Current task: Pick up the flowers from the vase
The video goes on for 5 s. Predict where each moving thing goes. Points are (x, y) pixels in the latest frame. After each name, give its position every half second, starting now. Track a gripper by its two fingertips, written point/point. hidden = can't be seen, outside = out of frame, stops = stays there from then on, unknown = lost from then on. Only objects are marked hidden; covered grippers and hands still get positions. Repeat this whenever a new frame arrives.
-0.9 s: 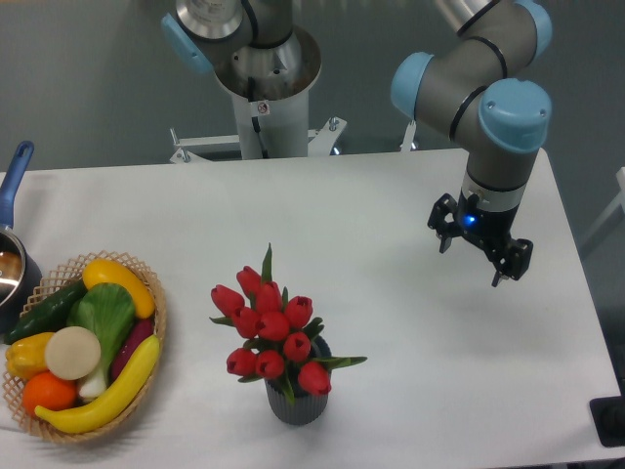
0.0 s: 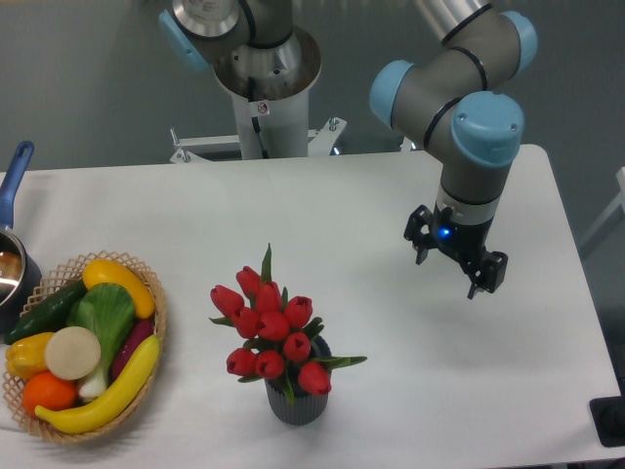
red tulip bouquet: (278, 335) (278, 335) (278, 335) (278, 335) (278, 335) (278, 335) (278, 335) (276, 333) (276, 328) (276, 323) (279, 315)
dark gray ribbed vase: (298, 380) (298, 380) (298, 380) (298, 380) (298, 380) (298, 380) (298, 380) (298, 380) (291, 374) (284, 367) (278, 362)
gripper: (469, 292)/(421, 261) (441, 308)/(392, 281) (399, 319)/(350, 290) (367, 327)/(316, 294) (333, 334)/(284, 293) (326, 360)/(279, 315) (306, 367)/(262, 320) (286, 368)/(256, 333) (276, 361)/(264, 347) (273, 356)/(261, 342) (271, 343)/(258, 329)

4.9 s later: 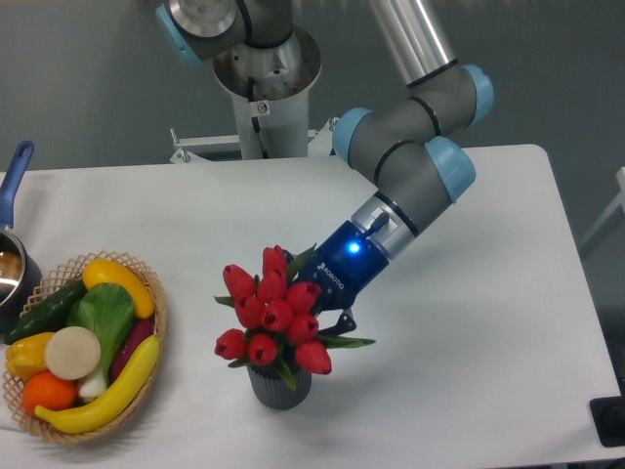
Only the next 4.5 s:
red tulip bouquet: (276, 319) (287, 303) (305, 290) (337, 278) (378, 272) (437, 276) (480, 289) (492, 300) (494, 308) (491, 317)
gripper: (271, 348)/(259, 335) (276, 336)/(262, 321) (286, 330)/(270, 314) (314, 319)/(297, 302) (337, 318)/(319, 302) (402, 321)/(383, 307) (463, 331)/(449, 324) (490, 327)/(475, 321) (493, 318)/(487, 316) (495, 311)/(489, 309)

